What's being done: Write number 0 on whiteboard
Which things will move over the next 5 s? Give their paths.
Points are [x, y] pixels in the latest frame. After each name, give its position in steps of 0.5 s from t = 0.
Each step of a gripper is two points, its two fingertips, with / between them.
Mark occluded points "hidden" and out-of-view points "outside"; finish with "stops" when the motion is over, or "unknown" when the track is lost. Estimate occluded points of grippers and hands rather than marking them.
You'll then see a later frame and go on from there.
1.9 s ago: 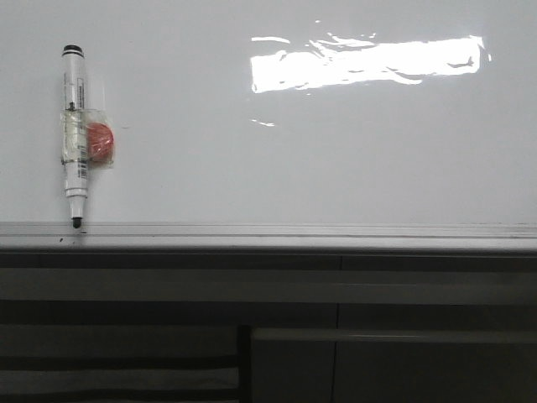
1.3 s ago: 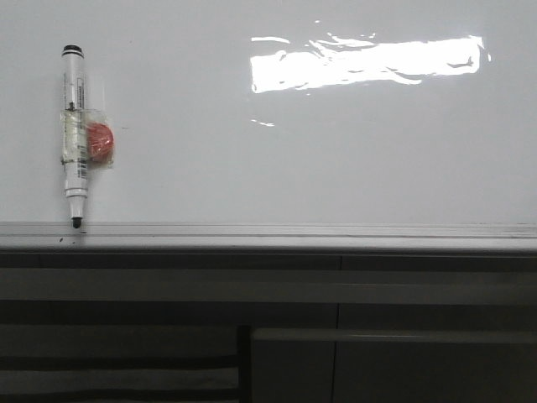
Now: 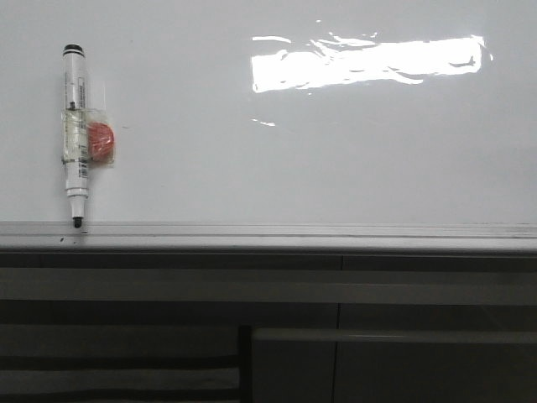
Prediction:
white marker with taped red magnet: [76, 135] [76, 135] [76, 135] [76, 135] [76, 135] [93, 133] [134, 129] [199, 117] [232, 101] [243, 92] [248, 89]
left gripper: outside outside outside outside [77, 167]/[65, 165] [109, 182]/[94, 176] [137, 191]/[120, 177] [176, 181]/[161, 153] [198, 154]/[186, 117] [207, 140]/[197, 102] [214, 137]/[204, 98]
right gripper: outside outside outside outside outside outside outside outside [381, 69]/[384, 52] [280, 54]/[289, 43] [239, 77]/[252, 64]

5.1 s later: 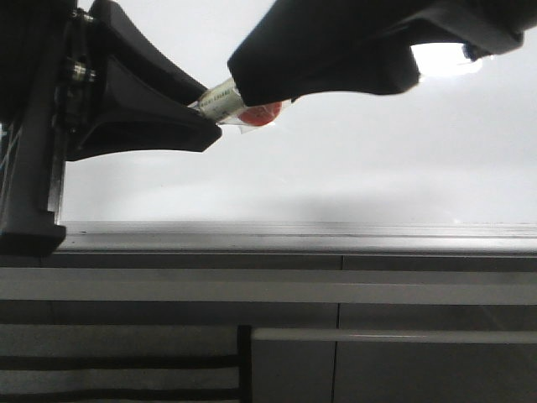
white marker with taped red magnet: [249, 89] [248, 83] [255, 73] [268, 97] [347, 102] [363, 119] [340, 135] [355, 115] [399, 100] [410, 120] [368, 161]
left gripper: [216, 136]/[206, 97] [211, 142]/[199, 101] [210, 164]/[195, 77] [97, 52]/[74, 3] outside outside outside outside outside outside outside
right gripper: [237, 84]/[250, 71] [253, 66]/[264, 59] [264, 51]/[274, 47] [277, 80]/[285, 71] [368, 80]/[374, 70] [380, 101]/[387, 90] [348, 121]/[357, 112] [364, 102]/[372, 93] [413, 85]/[420, 78] [424, 106]/[431, 97] [379, 150]/[387, 139]

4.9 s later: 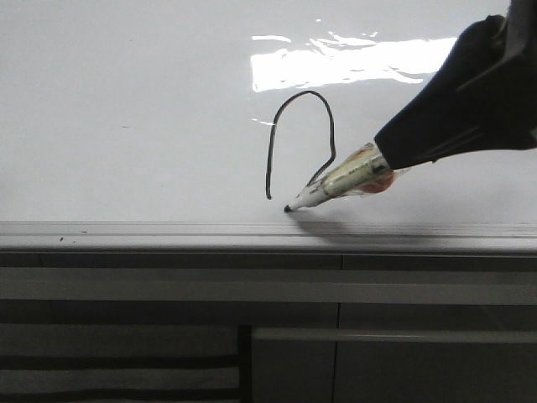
white marker with taped red magnet: [373, 165] [352, 146] [362, 137] [433, 248] [360, 231] [321, 184] [296, 155] [256, 142] [180, 126] [92, 93] [86, 116]
left gripper: outside outside outside outside [127, 173]/[124, 142] [208, 216]/[197, 165] [258, 236]/[240, 178] [230, 215]/[211, 175] [175, 196]/[158, 174] [114, 148]/[98, 139] [112, 165]/[95, 156]
right gripper: [383, 154]/[391, 143] [361, 136]/[369, 126] [381, 125]/[385, 108] [474, 238]/[465, 197] [375, 218]/[382, 188] [340, 163]/[346, 143] [317, 126]/[323, 113] [314, 118]/[321, 107] outside [515, 130]/[511, 108] [505, 134]/[505, 111]

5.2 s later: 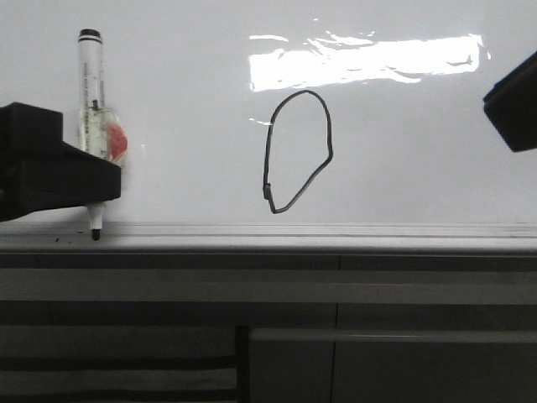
white marker with taped red magnet: [95, 133] [67, 144] [65, 137] [62, 131] [60, 129] [45, 140] [48, 138] [51, 141] [52, 146] stops
left gripper: [120, 181]/[102, 170] [89, 188]/[75, 178] [85, 183]/[71, 173] [84, 175]/[70, 167] [83, 173]/[69, 165] [83, 173]/[66, 168] [86, 167]/[67, 164] [52, 103]/[38, 108] [4, 23]/[0, 35] outside outside
right gripper: [498, 129]/[501, 105] [497, 126]/[497, 107] [493, 120]/[493, 101] [492, 120]/[492, 102] [492, 121]/[492, 102] [491, 120]/[491, 102] [504, 90]/[504, 71] outside outside outside outside

